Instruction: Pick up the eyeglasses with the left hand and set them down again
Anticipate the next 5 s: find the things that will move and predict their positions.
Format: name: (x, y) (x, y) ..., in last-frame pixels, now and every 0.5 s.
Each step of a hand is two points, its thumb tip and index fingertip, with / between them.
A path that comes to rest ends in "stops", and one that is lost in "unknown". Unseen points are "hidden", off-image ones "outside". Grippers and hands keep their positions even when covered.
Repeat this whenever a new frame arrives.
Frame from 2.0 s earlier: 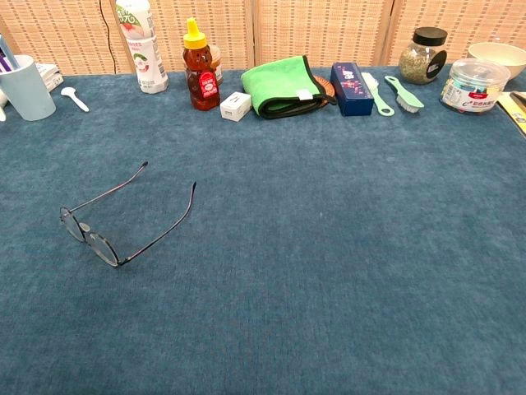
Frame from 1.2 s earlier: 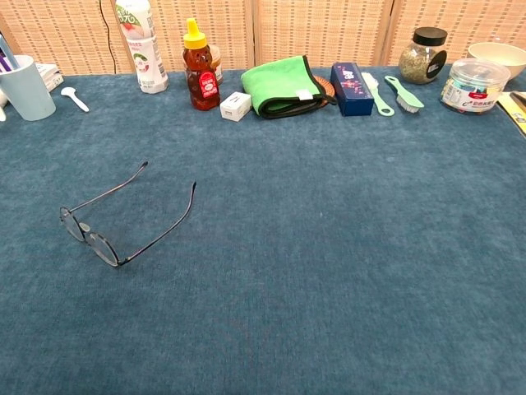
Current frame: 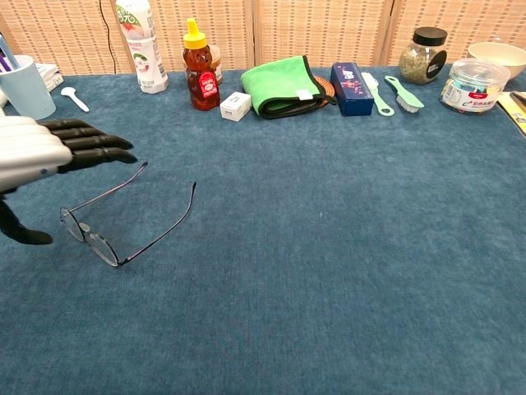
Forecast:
thin-framed eyeglasses: (122, 218) (139, 213) (157, 208) (159, 207) (159, 207) (159, 207) (152, 206) (148, 199) (154, 204) stops
left robot hand: (50, 239)/(136, 160) (116, 242)/(195, 168) (160, 236)/(233, 159) (140, 240)/(223, 174) (149, 246)/(228, 193) (151, 250)/(220, 207) (153, 249)/(194, 219) (154, 246)/(171, 224) (159, 250)/(191, 223) (162, 250)/(178, 225) (155, 244)/(208, 196)

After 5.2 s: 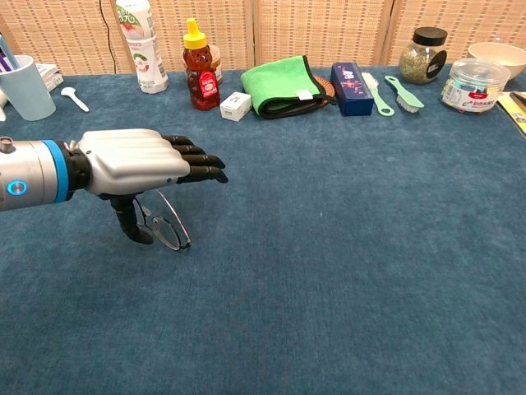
thin-framed eyeglasses: (155, 207) (155, 207) (157, 207) (182, 210) (212, 225) (220, 232) (227, 237) (234, 242) (236, 252) (228, 264) (227, 266)
left robot hand: (151, 241)/(226, 181) (105, 219)/(166, 155) (102, 211)/(151, 151) (153, 202)/(197, 137) (187, 211)/(237, 143) (189, 224)/(254, 160) (186, 239)/(262, 181) (191, 249)/(264, 198) (195, 256)/(255, 215) (193, 260)/(250, 217) (193, 268)/(259, 220)

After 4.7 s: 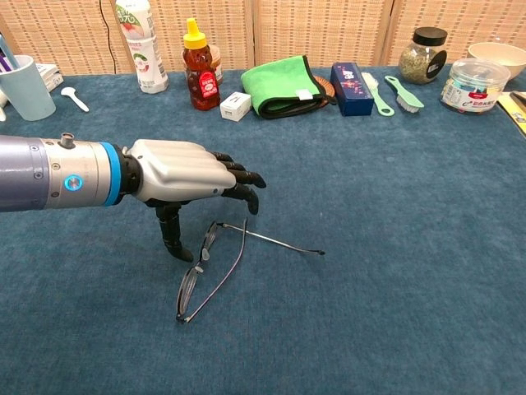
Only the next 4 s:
thin-framed eyeglasses: (226, 266) (228, 267) (226, 270) (204, 269) (182, 235) (175, 220) (177, 225) stops
left robot hand: (192, 259)/(254, 213) (194, 272)/(258, 225) (197, 274)/(242, 236) (191, 269)/(214, 237) (177, 235)/(185, 207) (171, 207)/(207, 155) (121, 180)/(176, 102) (21, 150)/(40, 70) outside

